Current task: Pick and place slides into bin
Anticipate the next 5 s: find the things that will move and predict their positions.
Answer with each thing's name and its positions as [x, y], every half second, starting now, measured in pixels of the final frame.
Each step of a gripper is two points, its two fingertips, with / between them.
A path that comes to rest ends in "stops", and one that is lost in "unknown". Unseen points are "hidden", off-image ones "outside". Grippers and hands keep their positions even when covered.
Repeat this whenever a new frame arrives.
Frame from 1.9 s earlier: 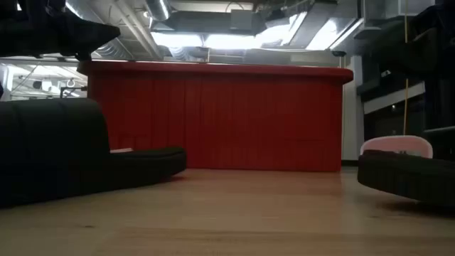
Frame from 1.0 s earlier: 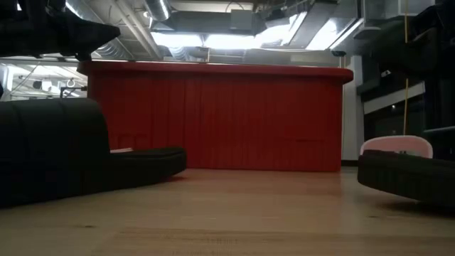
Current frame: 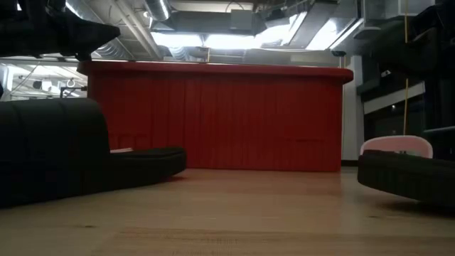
left gripper: [119, 30]/[119, 33] [119, 30]/[119, 33] [119, 30]/[119, 33] [119, 30]/[119, 33] [119, 30]/[119, 33] [119, 30]/[119, 33] [119, 30]/[119, 33] [119, 30]/[119, 34] [118, 28]/[117, 33] [108, 16]/[108, 21] [117, 23]/[117, 28]
right gripper: [371, 53]/[372, 58] [371, 53]/[372, 58] [371, 53]/[372, 58] [371, 53]/[372, 58] [371, 53]/[372, 58] [371, 53]/[372, 58] [370, 52]/[371, 57] [370, 50]/[370, 55] [370, 49]/[370, 54] [370, 44]/[370, 49] [359, 31]/[360, 36]

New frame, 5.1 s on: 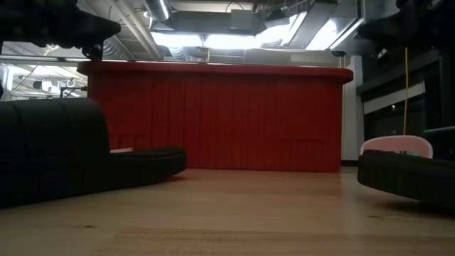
right gripper: [357, 28]/[358, 33] [353, 0]/[354, 2] outside outside outside outside outside outside outside outside outside

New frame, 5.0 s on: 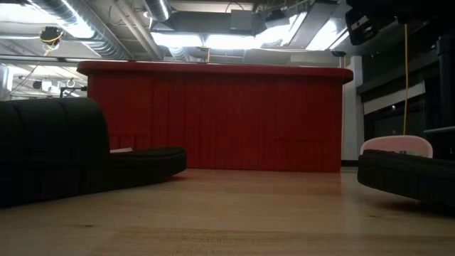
black slide sandal: [68, 155] [68, 155] [73, 156] [73, 156] [74, 156] [81, 156] [83, 157] [81, 135] [102, 82] [131, 46] [153, 33]
left gripper: outside outside [11, 98]/[0, 107] [23, 92]/[0, 107] [38, 122]/[0, 132] [61, 124]/[7, 139] [64, 124]/[32, 142] [58, 90]/[34, 104] outside outside outside
right gripper: outside outside outside [346, 0]/[346, 4] [343, 11]/[343, 16] [342, 11]/[343, 16] [342, 11]/[343, 16] [342, 11]/[343, 16] [341, 8]/[342, 13] [332, 8]/[333, 13] [318, 11]/[318, 16]

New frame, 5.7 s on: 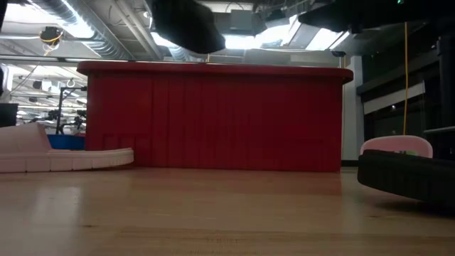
black slide sandal: [183, 16] [173, 30] [162, 44] [156, 58] hidden hidden hidden hidden hidden hidden hidden
left gripper: outside outside [161, 44]/[152, 44] [162, 57]/[153, 57] [166, 73]/[158, 73] [164, 83]/[155, 83] [159, 91]/[151, 91] [158, 98]/[149, 98] [152, 107]/[144, 107] [151, 108]/[142, 108] [151, 110]/[141, 110]
right gripper: [298, 16]/[299, 20] [291, 17]/[291, 21] [284, 18]/[284, 21] [265, 16]/[266, 20] stops

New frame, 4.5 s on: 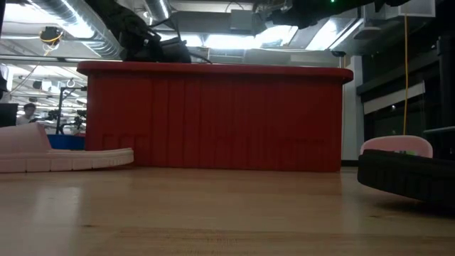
left gripper: [151, 108]/[142, 108] [151, 110]/[141, 110] [152, 112]/[139, 112] [160, 112]/[132, 112] [162, 108]/[133, 108] [164, 103]/[133, 103] [165, 93]/[137, 94] [166, 74]/[145, 78] [171, 55]/[163, 55] [179, 25]/[174, 26] [195, 11]/[191, 13]

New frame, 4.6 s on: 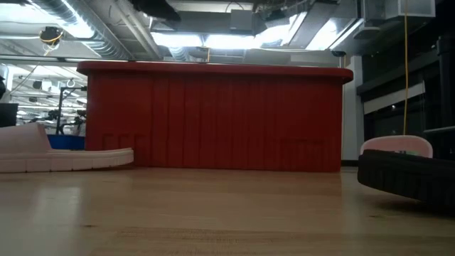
left gripper: [181, 19]/[176, 21] [198, 9]/[194, 11] outside [237, 3]/[215, 3] [233, 11]/[200, 15] outside outside outside outside outside outside

